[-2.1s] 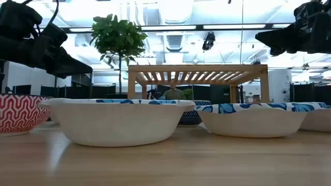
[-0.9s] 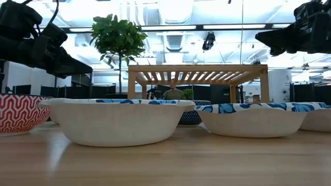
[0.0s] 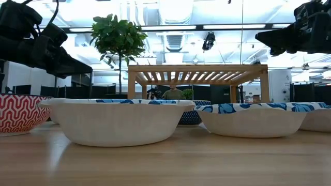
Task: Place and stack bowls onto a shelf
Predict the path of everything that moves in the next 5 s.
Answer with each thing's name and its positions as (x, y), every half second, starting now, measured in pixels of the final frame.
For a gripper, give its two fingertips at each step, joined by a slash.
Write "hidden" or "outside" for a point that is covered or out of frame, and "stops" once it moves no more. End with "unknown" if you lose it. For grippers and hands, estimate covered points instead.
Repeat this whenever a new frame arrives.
robot's left gripper: (91, 72)/(90, 71) (91, 72)/(90, 71) (91, 72)/(90, 71) (91, 72)/(90, 71) (92, 69)/(91, 67) (90, 21)/(87, 15) outside outside outside outside outside
robot's right gripper: (255, 41)/(254, 42) (255, 41)/(254, 42) (255, 41)/(254, 42) (255, 41)/(254, 42) (251, 45)/(250, 46) (250, 44)/(250, 45) (254, 23)/(253, 25) (238, 12)/(238, 14) (215, 3)/(215, 6) outside outside

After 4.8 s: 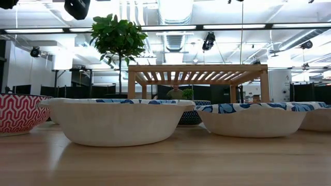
white paper bowl with blue rim: (253, 120) (253, 120) (253, 120) (253, 120) (252, 120) (256, 117) (257, 100) (214, 47) (172, 17) (169, 33) (166, 49)
white paper bowl with blue rim: (117, 122) (117, 122) (117, 122) (117, 122) (117, 122) (113, 122) (109, 122) stops
robot's right gripper: outside (259, 5)/(257, 9) (292, 67)/(288, 69) (300, 74)/(283, 82) (311, 114)/(284, 115) (294, 114)/(289, 114) (297, 89)/(296, 89) (227, 1)/(226, 2) (183, 15)/(183, 15) (183, 39)/(183, 39) (177, 48)/(177, 48)

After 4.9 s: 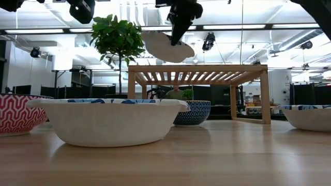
white paper bowl with blue rim: (167, 47) (165, 57) stops
robot's left gripper: outside outside outside (102, 2)/outside (69, 69)/(71, 66) (64, 80)/(66, 80) (71, 89)/(71, 90) (70, 100)/(72, 102) (66, 106)/(67, 109) (65, 115)/(66, 117) (65, 105)/(65, 105)
robot's right gripper: (176, 45)/(176, 45) (175, 56)/(174, 55) (181, 46)/(179, 46) (195, 14)/(192, 17) outside (229, 14)/(221, 19) (224, 6)/(217, 12) (222, 3)/(215, 8) outside/(213, 5) stops

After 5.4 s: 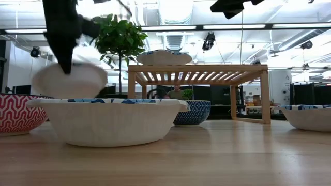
white paper bowl with blue rim: (70, 82) (113, 31) (141, 8) (160, 14) (161, 31) (161, 42) (163, 47) stops
robot's left gripper: (67, 73)/(67, 73) (107, 11)/(107, 11) outside (155, 10)/(155, 10) (154, 35)/(154, 35) (154, 36)/(153, 36) (151, 35)/(150, 37) (154, 21)/(154, 19) (151, 39)/(151, 39) (160, 20)/(160, 20) (159, 35)/(160, 36)
robot's right gripper: (219, 0)/(213, 6) (231, 14)/(223, 18) outside/(240, 2) outside stops

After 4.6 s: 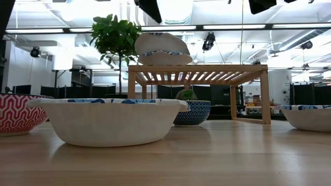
white paper bowl with blue rim: (162, 48) (162, 48) (158, 47) (161, 45) (162, 53) (162, 55) stops
robot's left gripper: (159, 23)/(159, 23) (160, 38)/(160, 39) (161, 42)/(161, 42) (164, 41)/(164, 41) (163, 39)/(163, 41) (159, 24)/(160, 23) (146, 11)/(147, 10) (130, 10)/(131, 6) (121, 26)/(121, 23) (116, 40)/(115, 38) (106, 56)/(107, 55)
robot's right gripper: outside outside outside outside outside outside outside outside/(240, 0) (225, 10)/(220, 16) (214, 28)/(210, 33) (200, 61)/(198, 63)

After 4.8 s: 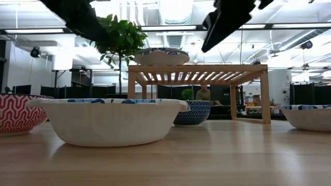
dark blue patterned ceramic bowl: (188, 113) (188, 113) (188, 113) (188, 113) (190, 106) (194, 94) (200, 81) (209, 65) (219, 50) (219, 53) (219, 56)
robot's left gripper: (111, 46)/(112, 44) (105, 57)/(105, 56) (105, 57)/(105, 56) (105, 58)/(105, 57) (105, 57)/(105, 57) (108, 54)/(108, 54) stops
robot's right gripper: (208, 46)/(205, 49) (194, 79)/(192, 79) (196, 104)/(193, 101) (193, 106)/(192, 104) (193, 106)/(193, 105) (199, 92)/(199, 92) (195, 54)/(195, 54) (204, 16)/(204, 16) (215, 44)/(215, 44) (214, 52)/(214, 52) (216, 54)/(216, 54)

